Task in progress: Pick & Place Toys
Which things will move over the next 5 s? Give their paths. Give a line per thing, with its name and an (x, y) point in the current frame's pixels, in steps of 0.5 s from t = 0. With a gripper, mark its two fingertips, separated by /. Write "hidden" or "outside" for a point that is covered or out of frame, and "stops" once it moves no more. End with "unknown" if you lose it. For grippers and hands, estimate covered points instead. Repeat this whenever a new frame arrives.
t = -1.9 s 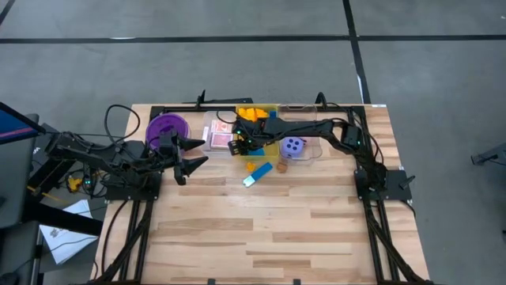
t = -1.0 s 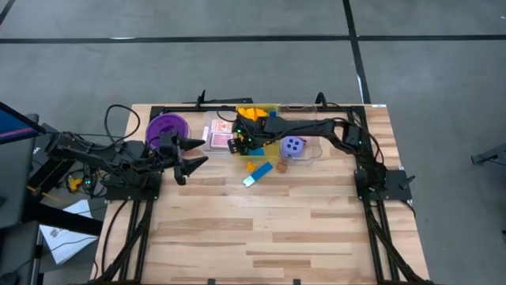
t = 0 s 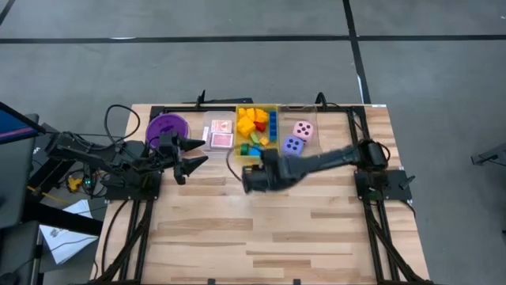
robot's right gripper: (255, 166)/(266, 164) (271, 168)/(283, 170) (275, 171)/(288, 173) (275, 169)/(287, 172) (275, 167)/(287, 169) (276, 166)/(287, 169) (276, 164)/(288, 167) (275, 171)/(287, 174) (278, 172)/(288, 174) (276, 177)/(286, 178) (260, 192)/(270, 193)

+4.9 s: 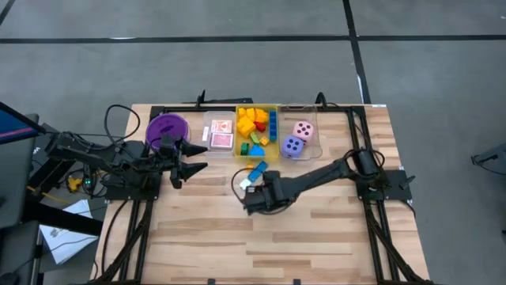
robot's left gripper: (208, 150)/(208, 164) (208, 150)/(208, 164) (209, 158)/(209, 173) (209, 171)/(207, 183) (209, 172)/(207, 183) (214, 186)/(213, 199) (215, 195)/(214, 208) stops
robot's right gripper: (263, 189)/(273, 190) (249, 186)/(259, 185) (250, 150)/(260, 146) (252, 127)/(260, 122) (258, 130)/(262, 122) (261, 138)/(263, 130) (262, 143)/(263, 134) (264, 138)/(265, 129) (263, 137)/(266, 128) (263, 137)/(267, 127) (258, 129)/(265, 119)

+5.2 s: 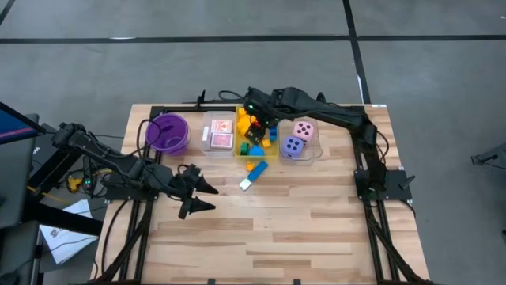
robot's left gripper: (218, 194)/(215, 208) (222, 186)/(216, 202) (222, 184)/(217, 201) (224, 183)/(223, 200) (245, 184)/(252, 203) (244, 175)/(256, 189) (239, 178)/(251, 190) (240, 176)/(250, 186) (241, 178)/(249, 186) (244, 182)/(248, 186) (251, 191)/(254, 196)
robot's right gripper: (255, 130)/(262, 120) (263, 140)/(273, 129) (283, 153)/(296, 144) (294, 167)/(305, 156) (311, 171)/(320, 159) (314, 177)/(322, 163) stops

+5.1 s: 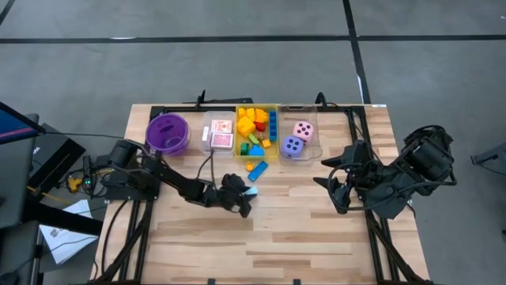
pale blue toy block: (251, 192) (253, 161) (256, 131) (263, 124) (255, 134) (253, 138) (253, 139) hidden hidden hidden (251, 142)
robot's left gripper: (252, 190)/(256, 195) (253, 157)/(257, 164) (257, 123)/(262, 129) (263, 121)/(267, 127) (254, 132)/(258, 137) (251, 136)/(256, 141) (250, 135)/(256, 140) (260, 141)/(264, 147) (261, 166)/(263, 174) (258, 170)/(260, 178) (251, 181)/(254, 189)
robot's right gripper: (314, 178)/(322, 163) (314, 178)/(321, 163) (316, 166)/(324, 152) (320, 138)/(330, 127) (324, 132)/(334, 121) (323, 135)/(333, 124) (324, 137)/(333, 125) (324, 137)/(333, 124) (326, 137)/(335, 124) stops

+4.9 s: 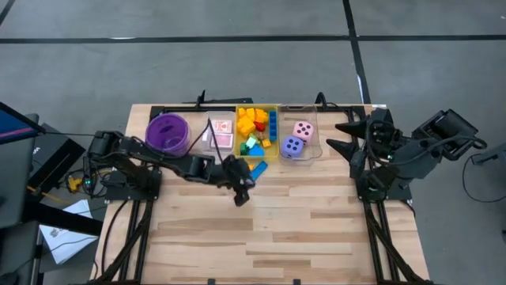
robot's left gripper: (251, 178)/(254, 185) (243, 173)/(251, 185) (245, 176)/(253, 187) (244, 172)/(253, 182) (243, 168)/(252, 178) (244, 162)/(254, 170) (245, 163)/(252, 170) (247, 164)/(250, 168) (251, 170)/(253, 171) (253, 167)/(256, 171) (251, 165)/(254, 169)

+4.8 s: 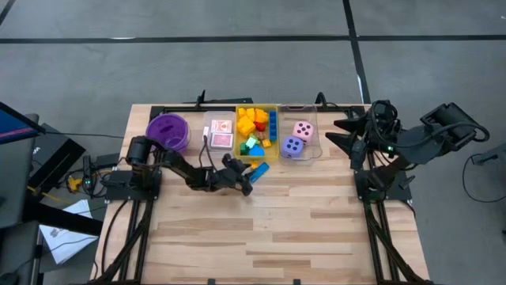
small yellow toy block: (254, 165) (254, 165) (254, 164) (254, 163) (254, 163) (256, 161) (257, 157) (251, 138) (248, 135) (248, 141) (248, 146)
robot's left gripper: (252, 165)/(255, 170) (251, 165)/(254, 169) (250, 166)/(253, 170) (251, 162)/(256, 169) (252, 159)/(258, 168) (255, 162)/(260, 168) (259, 165)/(263, 170) (253, 131)/(258, 136) (249, 128)/(254, 133) (246, 122)/(252, 127) (214, 114)/(214, 114)

